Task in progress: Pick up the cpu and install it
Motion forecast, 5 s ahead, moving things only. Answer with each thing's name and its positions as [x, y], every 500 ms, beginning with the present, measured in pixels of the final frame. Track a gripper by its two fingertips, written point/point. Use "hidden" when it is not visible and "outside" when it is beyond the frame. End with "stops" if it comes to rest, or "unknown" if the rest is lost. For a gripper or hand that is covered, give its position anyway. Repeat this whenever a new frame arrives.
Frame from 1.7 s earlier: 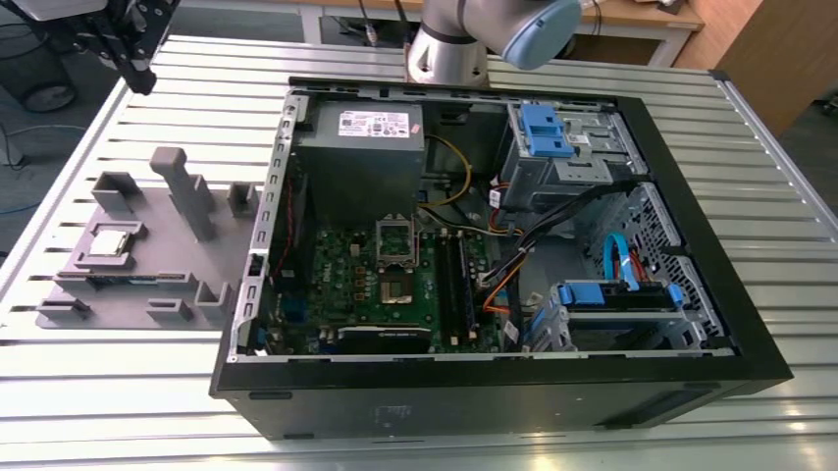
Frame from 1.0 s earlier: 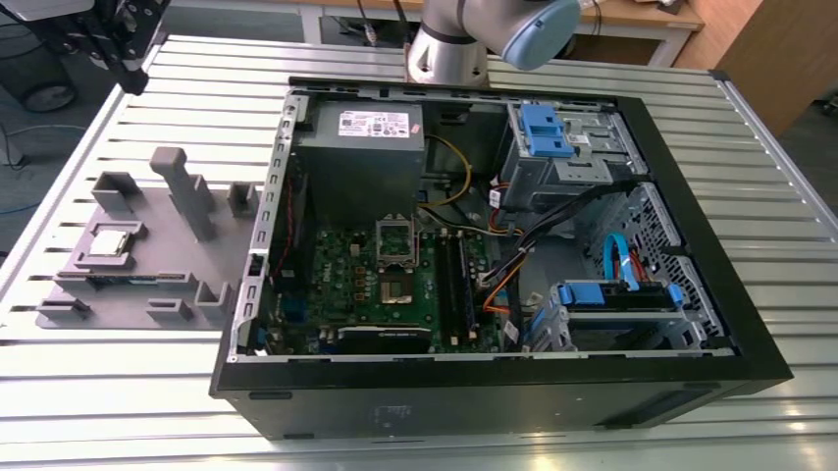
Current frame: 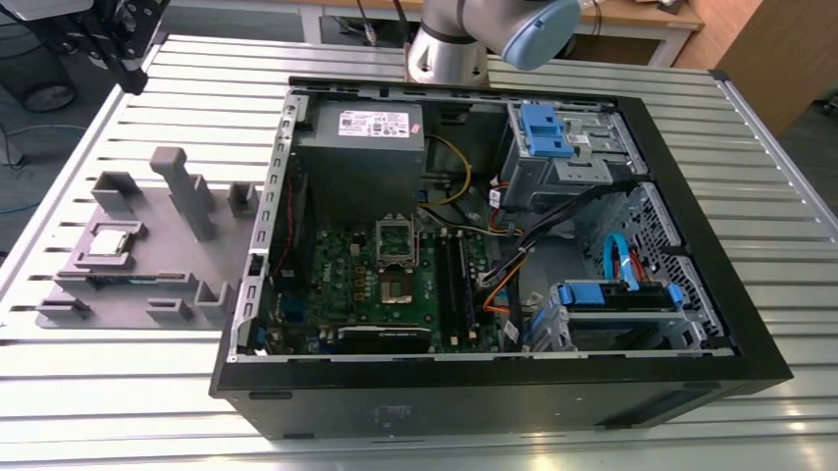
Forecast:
gripper: [146, 110]/[146, 110] [144, 112]/[143, 112] [142, 116]/[141, 116] [140, 120]/[140, 120] [139, 123]/[138, 123] [138, 124]/[137, 124] [134, 127]/[134, 127] [131, 131]/[130, 131] [128, 135]/[128, 135] [126, 139]/[126, 139] [124, 143]/[123, 143]

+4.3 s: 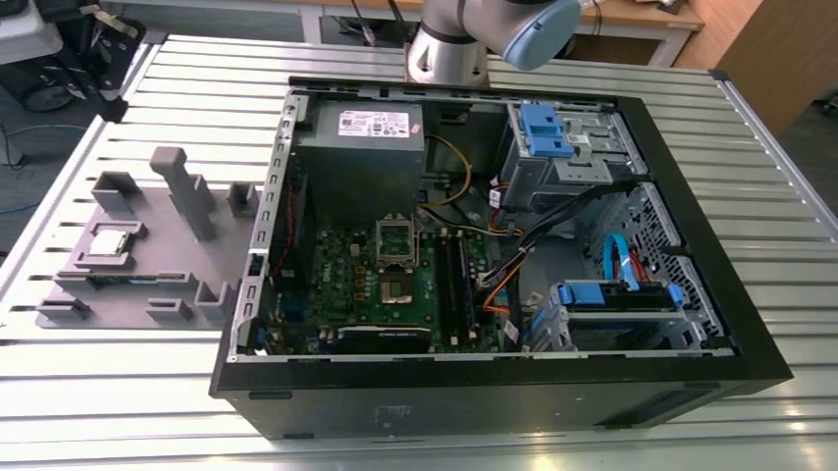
gripper: [127, 138]/[127, 138] [124, 141]/[124, 141] [122, 145]/[122, 145] [120, 149]/[120, 149] [118, 153]/[117, 153] [116, 156]/[116, 156] [114, 160]/[114, 160] [112, 163]/[112, 163] [111, 168]/[111, 168] [112, 174]/[112, 174] [113, 179]/[113, 179]

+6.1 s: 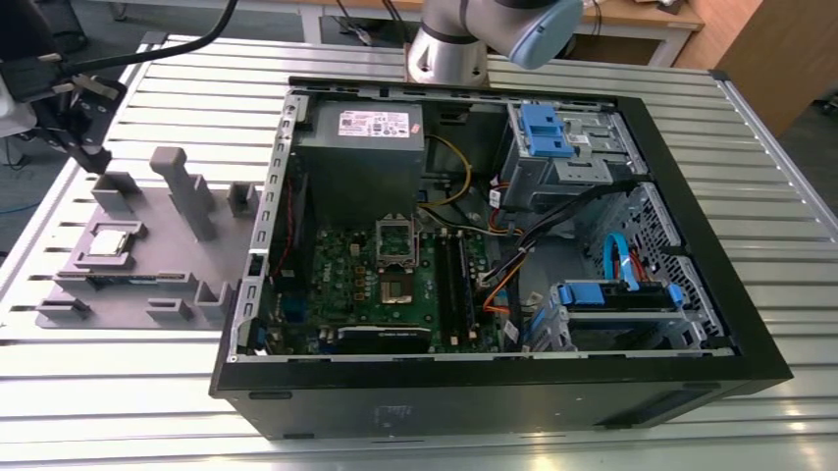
gripper: [112, 187]/[112, 187] [111, 190]/[111, 190] [110, 193]/[110, 193] [109, 196]/[109, 196] [109, 198]/[109, 198] [109, 199]/[108, 199] [109, 200]/[108, 200] [108, 200]/[108, 200] [102, 201]/[101, 201] [97, 201]/[97, 201] [93, 201]/[93, 201]

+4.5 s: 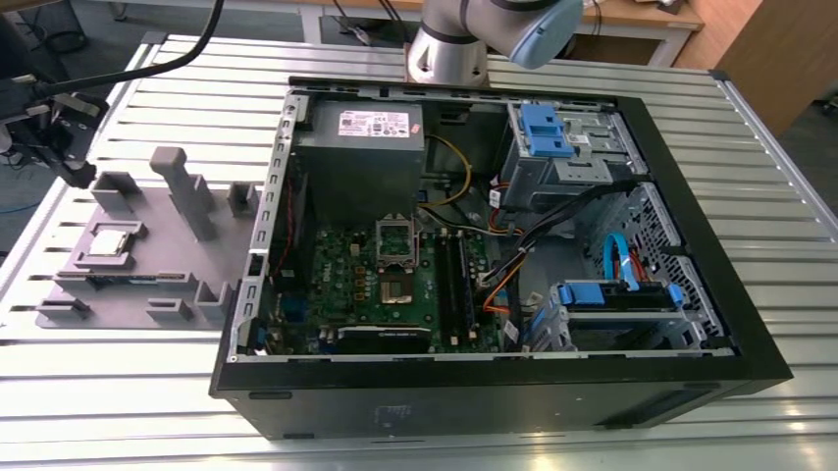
gripper: [97, 201]/[97, 201] [93, 201]/[93, 201] [87, 202]/[87, 202] [86, 203]/[86, 203] [85, 210]/[85, 210] [87, 215]/[87, 215] [92, 222]/[91, 222] [95, 227]/[95, 227] stops

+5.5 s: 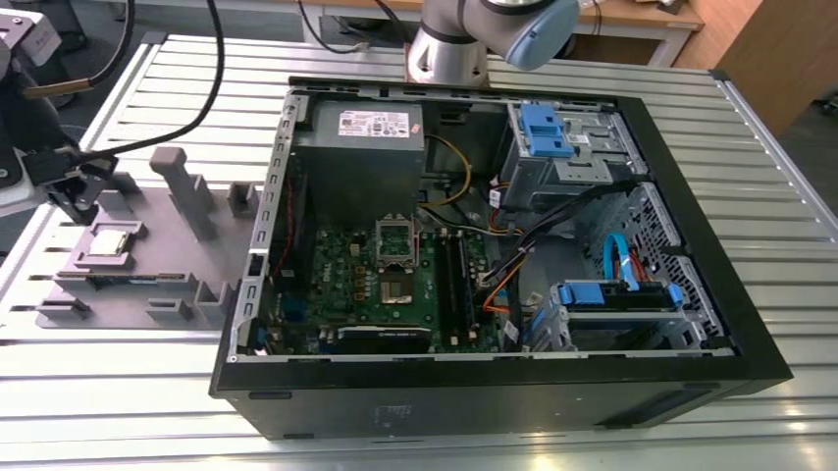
gripper: [101, 238]/[101, 238] [103, 240]/[103, 240] [101, 241]/[101, 241] [101, 243]/[101, 243] [105, 247]/[105, 247] [110, 247]/[110, 247] [112, 250]/[112, 250] stops

